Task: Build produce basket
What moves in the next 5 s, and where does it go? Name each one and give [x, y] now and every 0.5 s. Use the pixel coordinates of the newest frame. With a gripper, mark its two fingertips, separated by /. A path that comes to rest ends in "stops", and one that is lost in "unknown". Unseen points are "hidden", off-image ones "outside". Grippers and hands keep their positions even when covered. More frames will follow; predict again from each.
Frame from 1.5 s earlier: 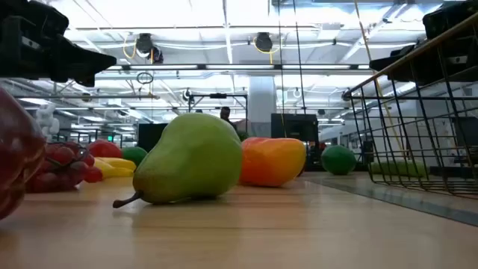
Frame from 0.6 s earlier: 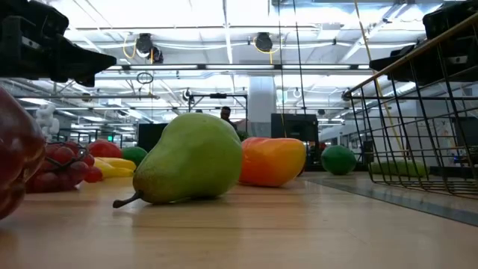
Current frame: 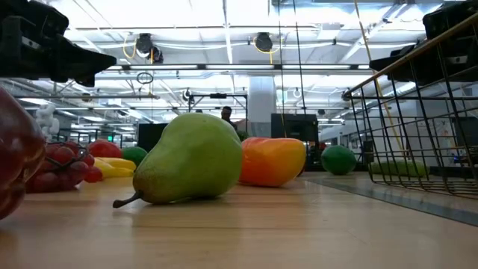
robot's left gripper: [115, 61]/[115, 61] [115, 62]/[115, 61] [115, 62]/[115, 61] [115, 62]/[115, 61] [115, 61]/[115, 61] [115, 62]/[115, 61] [115, 62]/[115, 61] [115, 62]/[115, 61] [115, 61]/[115, 61] [114, 29]/[114, 28] outside

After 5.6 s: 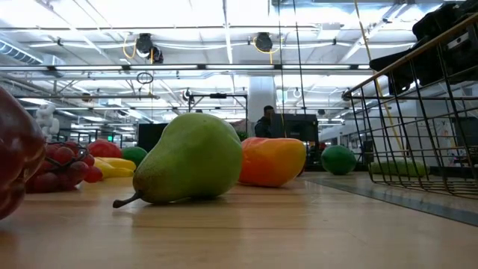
robot's left gripper: outside outside outside outside outside outside outside outside [138, 45]/[143, 44] [110, 74]/[129, 76] [86, 103]/[117, 112]
robot's right gripper: [372, 84]/[372, 84] [371, 81]/[371, 81] [368, 22]/[368, 22] outside outside outside outside outside outside outside outside

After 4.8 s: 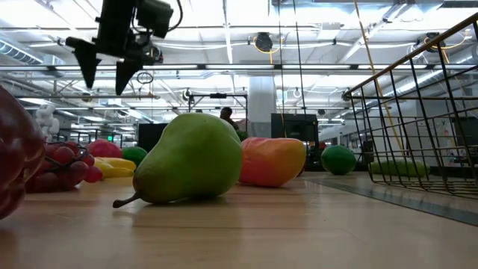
red round fruit: [103, 154] [103, 154] [103, 154] [104, 154] [105, 155] [103, 155] [128, 133] [158, 74] [184, 20] [196, 0] hidden
robot's left gripper: [88, 90]/[118, 97] [89, 120]/[118, 128] [87, 133]/[117, 141] [90, 146]/[120, 152] [91, 152]/[122, 157] [93, 152]/[120, 157] [114, 133]/[141, 132] [148, 76]/[171, 60] [179, 21]/outside outside outside

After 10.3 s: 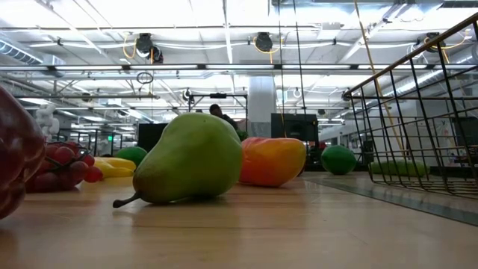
red round fruit: hidden hidden hidden [418, 18] [442, 99] [427, 140] [434, 151] stops
robot's right gripper: outside outside outside outside [461, 100]/[461, 101] [438, 124]/[439, 125] [416, 96]/[428, 114] outside/[420, 35] outside outside outside

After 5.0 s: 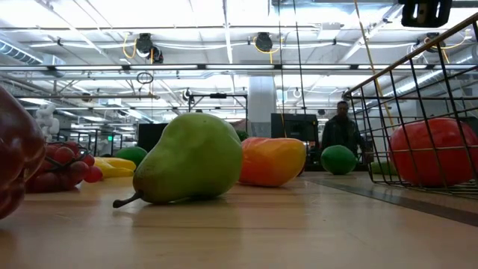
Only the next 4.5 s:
orange persimmon-like fruit: hidden hidden hidden hidden hidden [24, 52] hidden [248, 2] [246, 9] [244, 16]
robot's left gripper: outside outside outside outside outside [50, 42]/outside outside [240, 13]/outside [237, 16]/outside [238, 22]/[251, 7]
robot's right gripper: outside outside/[388, 9] outside outside outside outside outside [305, 11]/[309, 31] outside/[290, 6] [271, 0]/[280, 21]

